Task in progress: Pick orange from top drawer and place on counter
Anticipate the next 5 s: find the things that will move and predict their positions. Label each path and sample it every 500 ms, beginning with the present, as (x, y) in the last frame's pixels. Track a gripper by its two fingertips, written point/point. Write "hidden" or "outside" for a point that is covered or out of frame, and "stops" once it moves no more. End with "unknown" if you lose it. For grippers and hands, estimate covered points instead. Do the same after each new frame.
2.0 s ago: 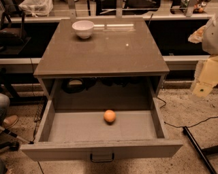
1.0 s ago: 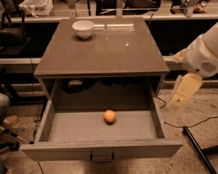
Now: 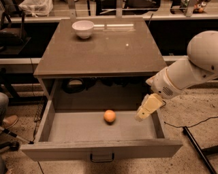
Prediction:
orange: (110, 116) (110, 116) (110, 116) (110, 116) (110, 116) (110, 116) (110, 116) (108, 111) (107, 106) (111, 101) (128, 97)
robot gripper: (137, 119)/(147, 82) (128, 119)/(141, 86) (119, 119)/(134, 90) (108, 124)/(124, 98) (99, 127)/(116, 101) (96, 127)/(112, 104) (97, 126)/(111, 106) (97, 119)/(108, 103) (98, 111)/(106, 100) (104, 105)/(110, 95) (121, 100)/(128, 89)

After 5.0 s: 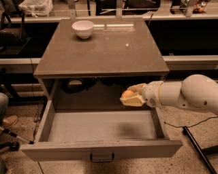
orange: (128, 97) (131, 90) (140, 69) (137, 50) (127, 43) (120, 42) (116, 43) (112, 45) (113, 47) stops
robot gripper: (121, 100)/(128, 89) (124, 93)/(131, 82) (133, 73)/(140, 62) (129, 53)/(138, 42) (120, 46)/(129, 37) (114, 43)/(122, 36) (110, 45)/(118, 38) (106, 46)/(114, 40) (106, 48)/(114, 42) (107, 50)/(119, 42) (106, 53)/(128, 40)

